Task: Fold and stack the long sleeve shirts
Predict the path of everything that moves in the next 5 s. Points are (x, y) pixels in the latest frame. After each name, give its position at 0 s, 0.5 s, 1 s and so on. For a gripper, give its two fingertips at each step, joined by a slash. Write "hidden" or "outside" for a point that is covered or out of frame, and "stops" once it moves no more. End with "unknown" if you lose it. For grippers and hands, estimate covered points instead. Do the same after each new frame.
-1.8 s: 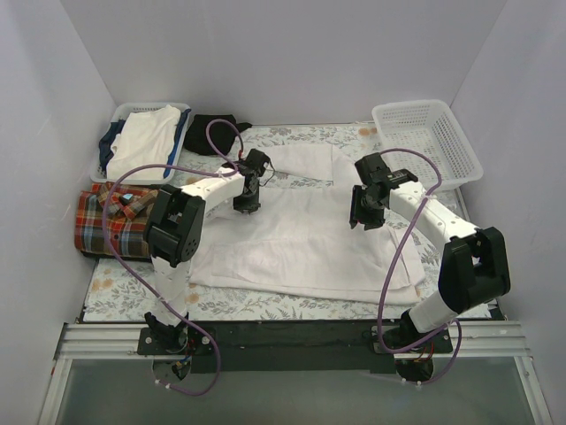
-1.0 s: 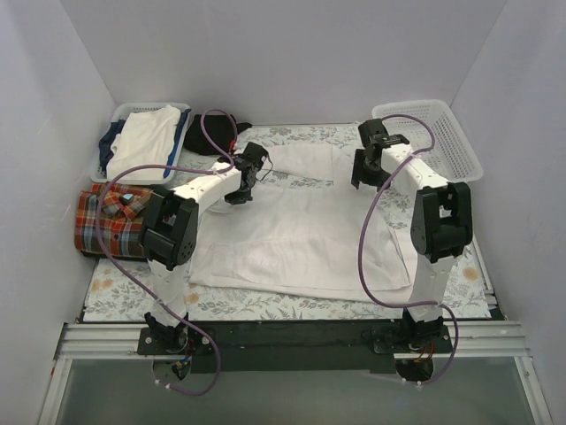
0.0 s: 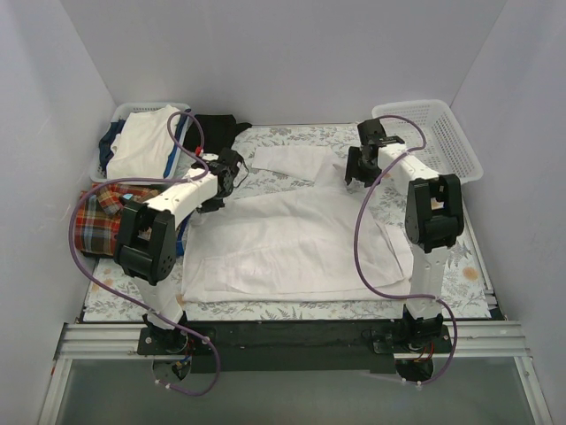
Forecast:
white long sleeve shirt: (300, 238) (300, 238) (300, 237) (300, 238) (301, 239) (302, 244) (307, 248) (310, 249) stops
robot's left gripper: (199, 211)/(200, 211) (202, 209)/(203, 209) (206, 200)/(208, 199) (208, 194)/(209, 193) (207, 198)/(208, 198) (202, 212)/(204, 212) (192, 226)/(206, 226) (191, 215)/(210, 212) (204, 201)/(224, 197) (278, 168)/(299, 166) (278, 178)/(300, 176)
robot's right gripper: (349, 183)/(365, 185) (337, 190)/(350, 191) (343, 190)/(343, 190) (361, 171)/(361, 171) (361, 182)/(361, 182) (365, 212)/(365, 212) (368, 235)/(368, 235) (377, 246)/(377, 246) (370, 243)/(388, 246) (358, 191)/(376, 193) (341, 189)/(350, 190)

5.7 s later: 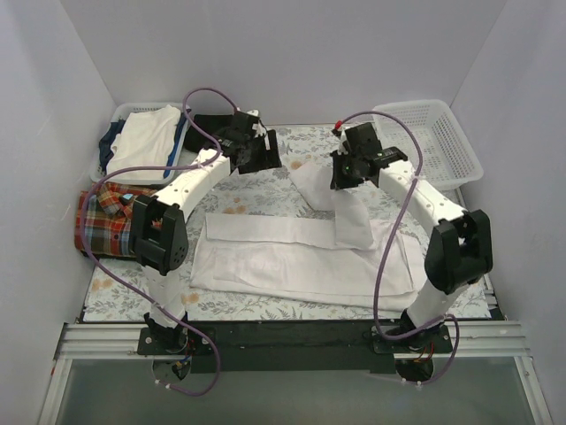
robot's left gripper: (259, 170)/(281, 166) (257, 182)/(279, 178) (277, 191)/(299, 190) (320, 202)/(342, 206) (316, 202)/(337, 208) (321, 205)/(323, 205) (311, 189)/(313, 190) (274, 189)/(276, 190) (264, 221)/(267, 221) (274, 181)/(277, 181) (321, 161)/(324, 164)
robot's right gripper: (332, 186)/(332, 186) (311, 268)/(324, 261) (332, 253)/(349, 247) (367, 238)/(386, 241) (365, 243)/(383, 244) (365, 244)/(383, 246) (372, 220)/(389, 223) (352, 209)/(368, 211) (331, 215)/(342, 215) (338, 223)/(350, 224) (347, 205)/(360, 206)

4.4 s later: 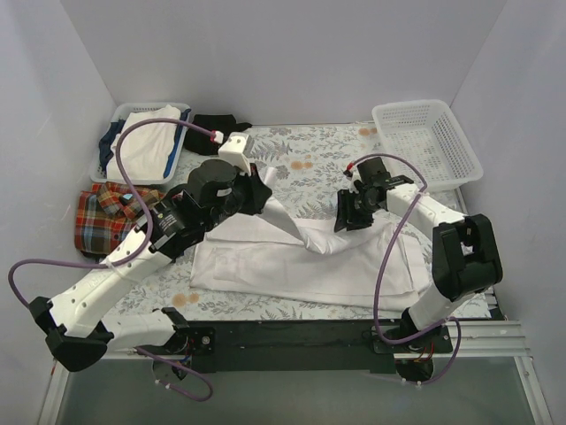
robot's left gripper: (268, 190)/(271, 190) (309, 161)/(312, 164) (342, 197)/(343, 202) (343, 218)/(341, 227) (321, 237)/(324, 245) (279, 263)/(287, 270) (288, 268)/(306, 275) (303, 274)/(319, 281) (302, 280)/(312, 285) (302, 279)/(304, 280) (266, 231)/(268, 231)
robot's right gripper: (335, 229)/(347, 229) (344, 207)/(357, 208) (337, 177)/(349, 178) (324, 210)/(332, 212) (334, 240)/(344, 242) (346, 256)/(357, 259) (349, 257)/(360, 259) (348, 255)/(359, 257) (346, 253)/(357, 255) (346, 252)/(357, 255) (349, 230)/(360, 232)

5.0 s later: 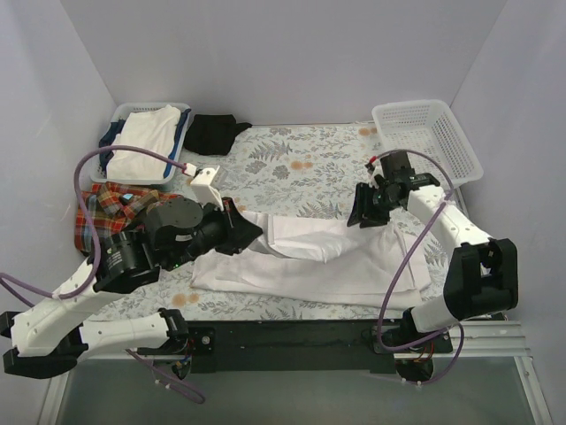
robot's left gripper: (263, 229)/(265, 230) (279, 229)/(281, 230) (292, 227)/(294, 228) (258, 204)/(260, 205) (251, 231)/(253, 231) (246, 267)/(250, 267) (235, 276)/(263, 272) (244, 278)/(258, 278) (252, 261)/(254, 261) (248, 210)/(250, 210) (280, 129)/(283, 130)
robot's right gripper: (348, 224)/(359, 226) (334, 200)/(345, 202) (331, 213)/(341, 216) (344, 238)/(355, 240) (353, 236)/(364, 240) (352, 228)/(363, 230) (340, 232)/(351, 232) (338, 231)/(349, 231) (340, 235)/(351, 234) (350, 254)/(360, 254) (349, 218)/(361, 219)

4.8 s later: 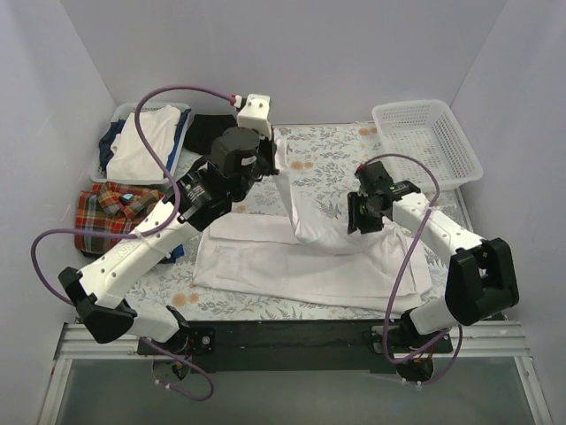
robot's left gripper: (274, 144)/(276, 145) (314, 89)/(316, 90) (330, 85)/(332, 86) (336, 99)/(338, 100) (342, 122)/(343, 123) (344, 123)/(345, 125) (347, 150)/(348, 151) (338, 179)/(339, 180) (334, 178)/(335, 180) (330, 175)/(331, 176) (326, 170)/(327, 171)
robot's right gripper: (349, 230)/(361, 230) (358, 206)/(369, 206) (345, 222)/(345, 222) (349, 240)/(349, 240) (347, 236)/(347, 236) (329, 225)/(329, 225) (324, 219)/(324, 219) (353, 184)/(363, 186) (355, 212)/(371, 213) (358, 215)/(363, 215) (371, 216)/(371, 216)

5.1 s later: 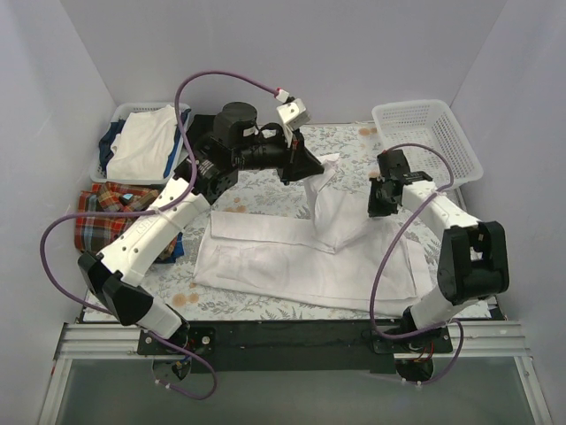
robot's left gripper: (324, 168)/(325, 170) (317, 162)/(318, 164) (314, 172)/(315, 174) (271, 203)/(273, 204) (275, 193)/(276, 193) (291, 115)/(293, 116) (312, 133)/(314, 134) (315, 136)/(316, 137) (314, 137)/(316, 139) (313, 140)/(314, 142) (301, 166)/(302, 167)
robot's right gripper: (372, 214)/(372, 214) (375, 237)/(375, 237) (387, 249)/(387, 249) (391, 255)/(391, 255) (385, 246)/(399, 252) (385, 230)/(397, 235) (384, 214)/(395, 219) (375, 223)/(381, 225) (368, 238)/(371, 240) (374, 236)/(376, 237) (374, 220)/(380, 222)

